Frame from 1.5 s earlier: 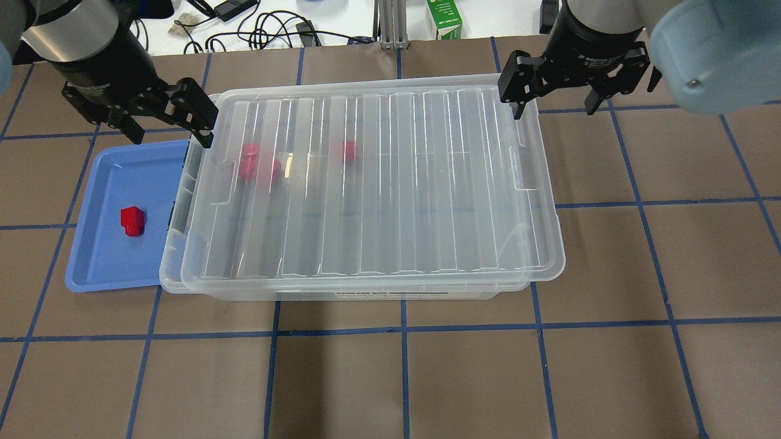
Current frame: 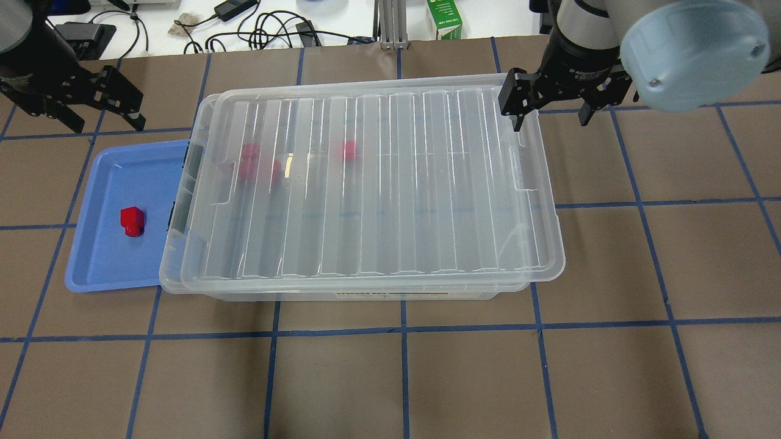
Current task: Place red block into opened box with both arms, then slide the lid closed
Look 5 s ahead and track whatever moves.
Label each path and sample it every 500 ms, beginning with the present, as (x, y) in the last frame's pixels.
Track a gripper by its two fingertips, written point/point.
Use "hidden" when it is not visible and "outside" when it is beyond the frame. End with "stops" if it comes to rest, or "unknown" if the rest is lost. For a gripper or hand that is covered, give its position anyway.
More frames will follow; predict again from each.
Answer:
red block: (132, 221) (132, 221) (132, 221) (132, 221) (132, 221) (133, 222) (144, 206) (162, 173) (197, 173) (239, 199) (252, 221)
clear ribbed plastic lid: (369, 183) (369, 183) (369, 183) (374, 183) (386, 182) (408, 182) (425, 180) (445, 179) (455, 178) (467, 178) (480, 177)
robot's left gripper: (77, 139)/(130, 137) (78, 179)/(121, 180) (94, 203)/(133, 204) (98, 224)/(138, 218) (115, 227)/(154, 215) (125, 224)/(151, 218) (117, 203)/(132, 200) (125, 155)/(143, 154) (195, 168)/(213, 168) (233, 192)/(250, 193) (245, 216)/(262, 216)
robot's right gripper: (518, 131)/(577, 127) (536, 160)/(592, 156) (537, 162)/(591, 158) (535, 162)/(588, 158) (542, 162)/(595, 157) (569, 158)/(622, 153) (594, 156)/(647, 152) (613, 156)/(667, 153) (617, 154)/(672, 152) (630, 151)/(686, 150) (647, 151)/(704, 152)

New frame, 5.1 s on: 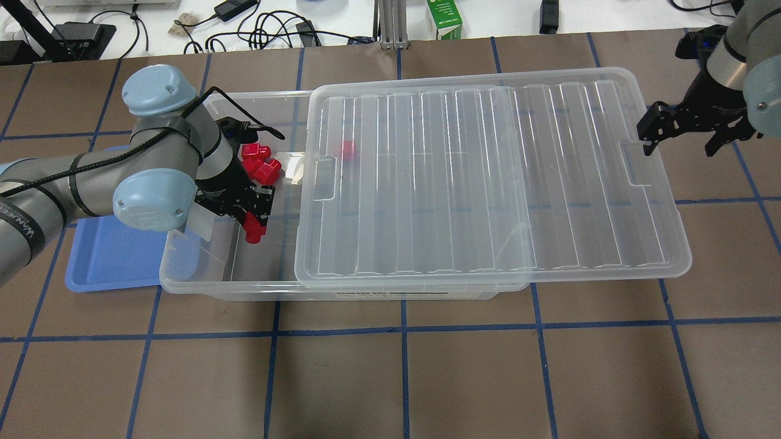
red block: (254, 227) (259, 232) (264, 237) stops
robot's left gripper: (247, 222)/(264, 222) (253, 234)/(269, 233) (243, 220)/(275, 218) (214, 171)/(263, 168) (176, 144)/(235, 143) (165, 145)/(224, 150) (166, 140)/(226, 140) stops
robot's right gripper: (648, 150)/(705, 151) (623, 126)/(681, 125) (557, 81)/(622, 74) (541, 102)/(609, 98) (543, 111)/(611, 107) (543, 111)/(611, 106) (544, 110)/(613, 105) (552, 109)/(621, 104) (652, 101)/(722, 99) (688, 130)/(751, 126) (671, 161)/(729, 158)

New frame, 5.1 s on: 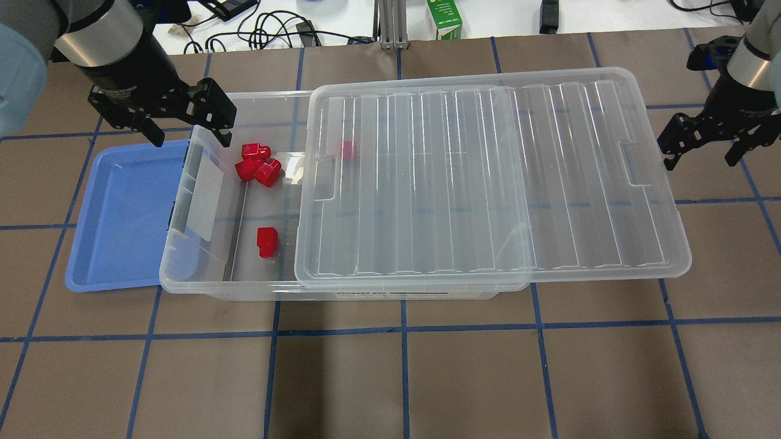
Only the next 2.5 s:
clear ribbed plastic lid: (483, 177) (436, 180) (389, 183) (375, 184) (372, 183) (368, 183)
robot's right gripper: (670, 165)/(727, 161) (646, 167)/(702, 161) (570, 169)/(622, 160) (547, 165)/(599, 155) (565, 113)/(626, 103) (551, 110)/(618, 104)

